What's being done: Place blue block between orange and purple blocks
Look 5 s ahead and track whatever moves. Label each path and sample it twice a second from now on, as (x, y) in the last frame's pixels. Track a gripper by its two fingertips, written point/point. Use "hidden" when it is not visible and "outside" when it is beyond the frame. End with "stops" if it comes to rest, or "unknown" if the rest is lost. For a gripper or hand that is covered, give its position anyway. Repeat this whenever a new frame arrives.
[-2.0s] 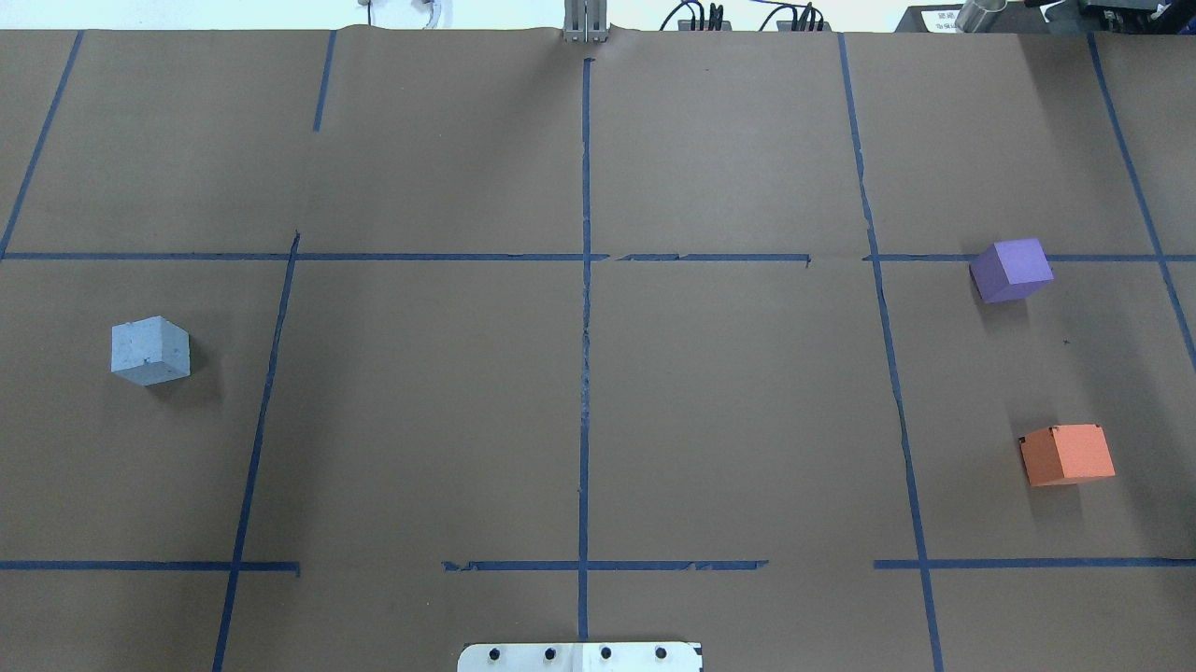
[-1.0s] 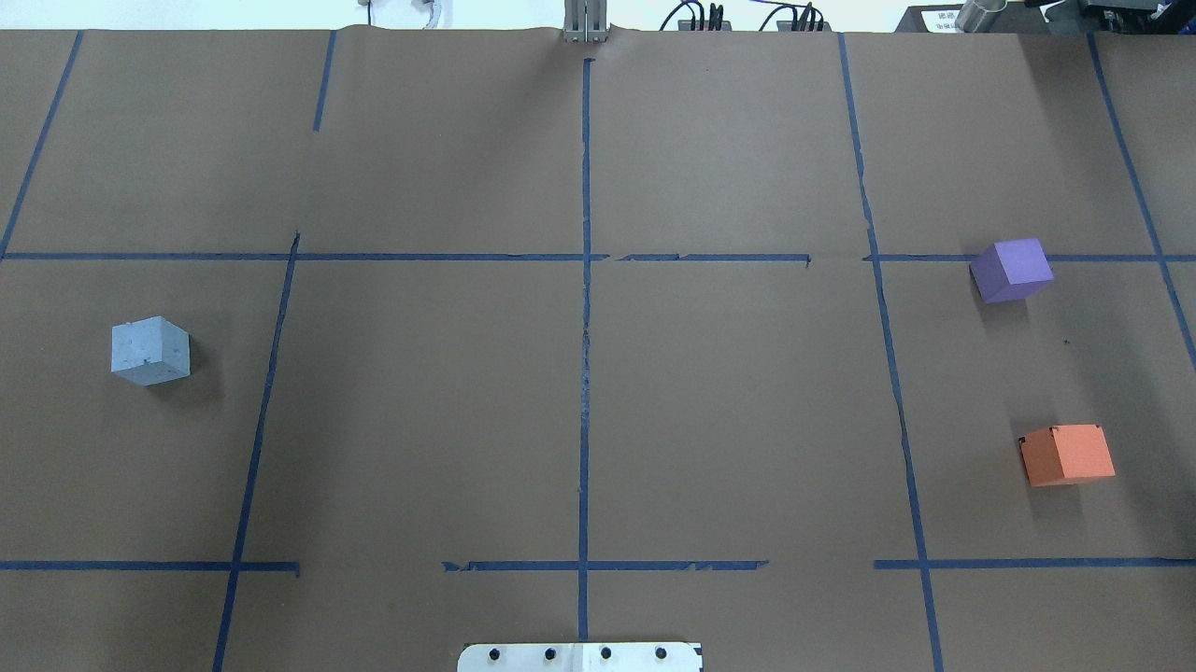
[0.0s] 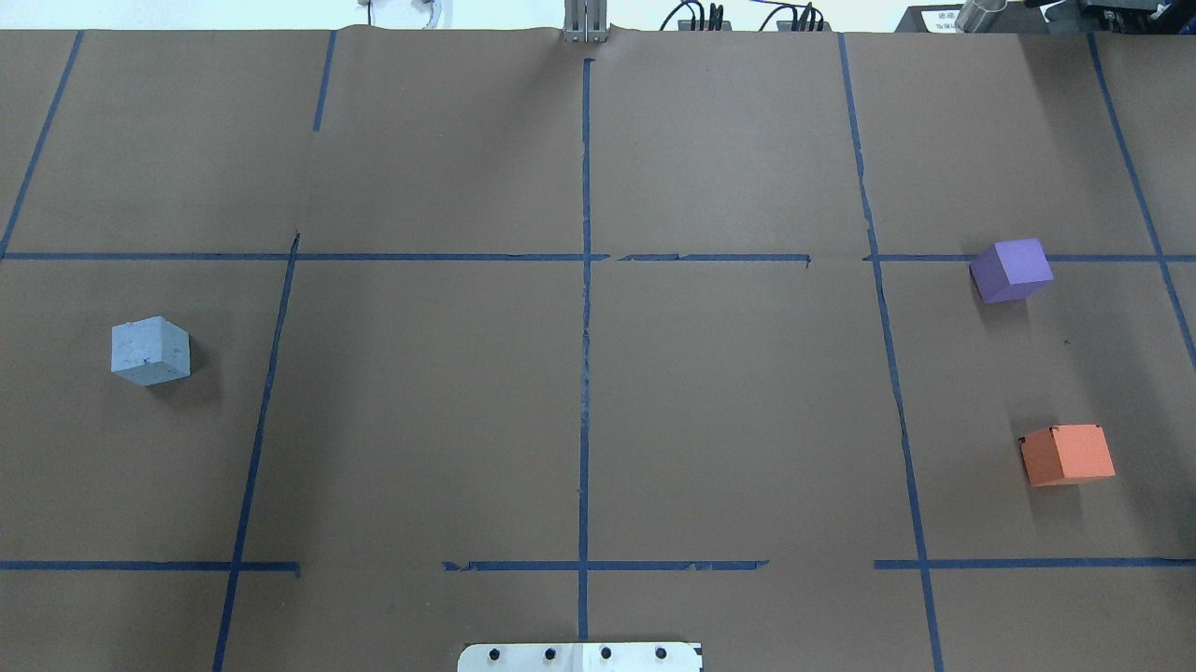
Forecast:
light blue block: (149, 351) (149, 351) (149, 351) (149, 351) (149, 351) (158, 347) (239, 310) (452, 302) (569, 338) (583, 343) (583, 343)
robot's left gripper: outside outside outside/(23, 325) (46, 328)/(124, 314) (84, 338)/(159, 324) (115, 359)/(184, 347) (221, 324)/(261, 317) (437, 308)/(479, 305) (557, 345)/(597, 348) (565, 350)/(607, 354) (559, 334)/(626, 339)

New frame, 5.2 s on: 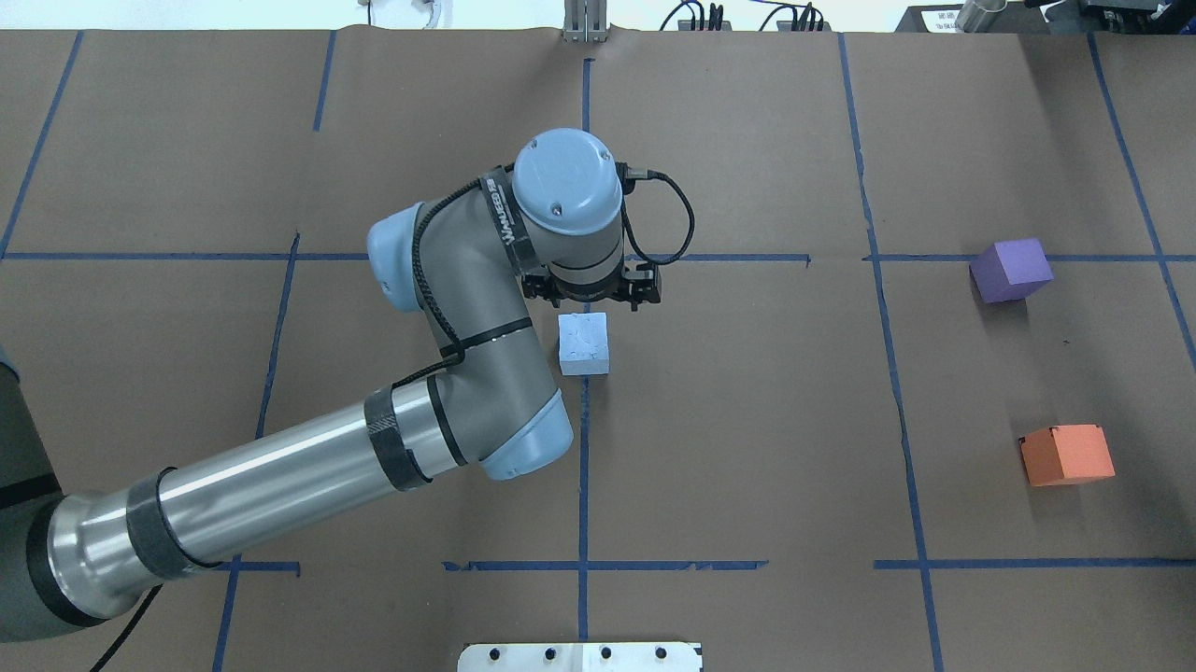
light blue block: (583, 343) (583, 343) (583, 343) (583, 343) (583, 343) (587, 342) (592, 339) (700, 327) (900, 319) (1046, 351) (1060, 361)
robot's left gripper: (559, 303)/(630, 307) (460, 256)/(540, 253) (252, 271)/(334, 275) (146, 291)/(230, 300) stops
robot's right gripper: outside (1057, 249)/(1126, 247) (792, 261)/(870, 265) (599, 294)/(673, 303) (560, 308)/(630, 312) (556, 333)/(624, 333) (567, 339)/(615, 336) (665, 318)/(707, 317) (884, 301)/(926, 304) (1030, 346)/(1071, 345) (1029, 348)/(1070, 348)

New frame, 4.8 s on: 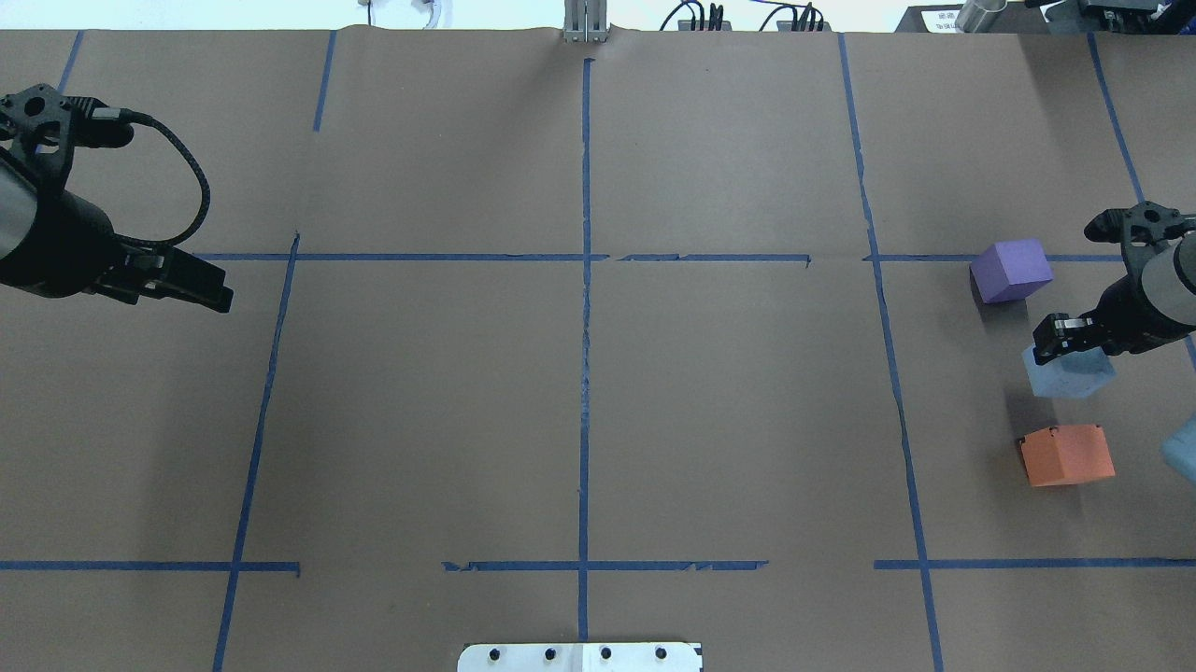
light blue block: (1069, 366) (1051, 356) (1041, 351) (1035, 353) stops
robot's left gripper: (141, 293)/(226, 300) (141, 293)/(227, 300) (143, 294)/(228, 300) (143, 294)/(229, 300) (143, 293)/(229, 299) (144, 293)/(230, 298) (145, 291)/(231, 295) (89, 283)/(174, 302) outside outside outside
robot's right gripper: (1039, 355)/(1081, 354) (1021, 344)/(1061, 344) (1015, 342)/(1055, 341) (1009, 344)/(1049, 343) (1006, 344)/(1046, 342) (995, 338)/(1059, 336) (1026, 322)/(1098, 319) (1167, 305)/outside outside outside outside

